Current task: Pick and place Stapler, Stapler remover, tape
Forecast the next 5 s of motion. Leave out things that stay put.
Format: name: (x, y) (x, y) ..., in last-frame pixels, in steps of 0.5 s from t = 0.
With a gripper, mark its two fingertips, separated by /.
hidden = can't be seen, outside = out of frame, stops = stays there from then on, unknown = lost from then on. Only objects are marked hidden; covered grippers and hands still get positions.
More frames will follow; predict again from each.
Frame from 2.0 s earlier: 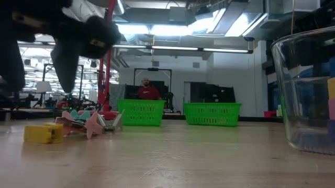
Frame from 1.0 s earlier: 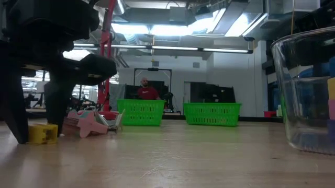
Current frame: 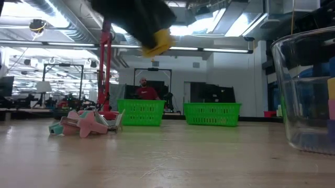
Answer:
small yellow stapler: (157, 43) (175, 61) (194, 79) (204, 92) (211, 111) (215, 121) stops
robot's left gripper: (158, 53)/(152, 50) (205, 46)/(204, 45) (202, 72)/(203, 72) (201, 101)/(202, 102) (207, 91)/(210, 94) (197, 76)/(199, 79) (177, 62)/(178, 64) (146, 51)/(149, 46) (108, 59)/(116, 47) (72, 87)/(81, 80) (89, 121)/(103, 119)

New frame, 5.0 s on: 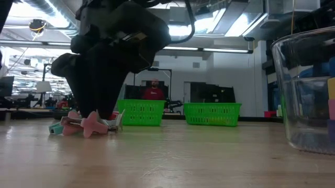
pink staple remover: (85, 124) (81, 125) (76, 125) (74, 125) (72, 125) (71, 125) (71, 126) (79, 119) (99, 103) (152, 54) (159, 59)
robot's left gripper: (89, 121)/(103, 119) (86, 124)/(95, 124) (82, 125)/(82, 125) (84, 114)/(84, 114) (77, 90)/(79, 88) (68, 98)/(73, 94) (67, 111)/(69, 111) (64, 119)/(65, 119) (80, 101)/(80, 101) (144, 37)/(144, 37) (166, 34)/(166, 34)

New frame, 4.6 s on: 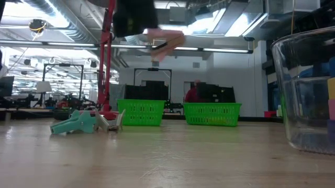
pink staple remover: (164, 43) (158, 63) (152, 83) hidden hidden hidden hidden hidden hidden hidden hidden
robot's left gripper: (153, 31)/(153, 31) (167, 40)/(167, 40) (148, 76)/(148, 76) (133, 98)/(133, 98) (141, 101)/(143, 101) (152, 75)/(156, 75) (143, 57)/(147, 55) (89, 63)/(94, 59) (61, 98)/(68, 97) (77, 105)/(83, 104) (74, 119)/(78, 120)

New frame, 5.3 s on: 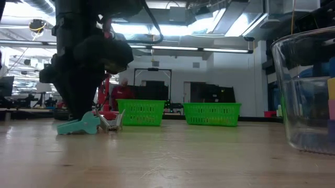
teal staple remover: (80, 124) (107, 91) hidden hidden hidden hidden hidden hidden hidden hidden hidden
robot's left gripper: (81, 123)/(82, 123) (105, 96)/(106, 95) (141, 63)/(142, 62) (143, 87)/(144, 87) (138, 105)/(140, 105) (119, 99)/(125, 100) (117, 70)/(123, 71) (119, 56)/(125, 53) (100, 35)/(106, 28) (107, 17)/(112, 4) (123, 13)/outside

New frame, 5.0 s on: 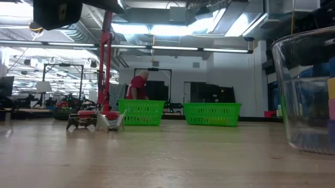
white staple remover: (110, 122) (110, 122) (110, 122) (110, 122) (110, 122) (109, 122) (114, 113) (128, 93) (140, 77) (141, 75) (141, 74)
robot's left gripper: (123, 13)/outside (127, 8)/outside (130, 12)/outside (122, 56)/(130, 46) (89, 96)/(100, 93) (94, 115)/(106, 113) (93, 116)/(96, 116) (103, 108)/(104, 108) (132, 71)/(132, 71) (140, 65)/(140, 65) (134, 73)/(134, 73)

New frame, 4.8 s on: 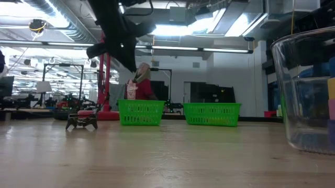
robot's left gripper: (134, 72)/(134, 72) (134, 81)/(134, 80) (133, 82)/(137, 82) (130, 69)/(135, 68) (124, 66)/(129, 65) (112, 57)/(117, 54) (79, 56)/(85, 51) (28, 84)/(38, 78) (58, 81)/(71, 69) (71, 83)/(79, 77) (69, 93)/(78, 90)

